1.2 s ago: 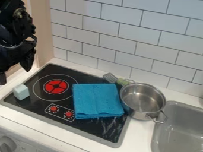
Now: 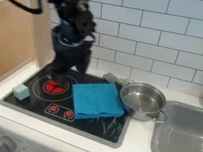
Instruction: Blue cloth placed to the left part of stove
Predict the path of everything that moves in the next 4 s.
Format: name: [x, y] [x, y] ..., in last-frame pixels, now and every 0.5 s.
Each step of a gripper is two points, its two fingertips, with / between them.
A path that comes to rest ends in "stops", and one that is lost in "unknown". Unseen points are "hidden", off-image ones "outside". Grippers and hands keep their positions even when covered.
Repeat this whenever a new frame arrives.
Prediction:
blue cloth: [97, 101] [97, 101] [97, 101] [97, 101] [97, 101] [78, 90] [58, 79] [54, 75] [50, 72]
black robot gripper: [62, 87]/[83, 74] [83, 92]/[103, 81] [89, 100]/[108, 91] [89, 107]/[107, 97] [90, 108]/[108, 99] [70, 96]/[88, 87] [51, 84]/[67, 76] [46, 79]/[62, 71] [42, 75]/[58, 66]

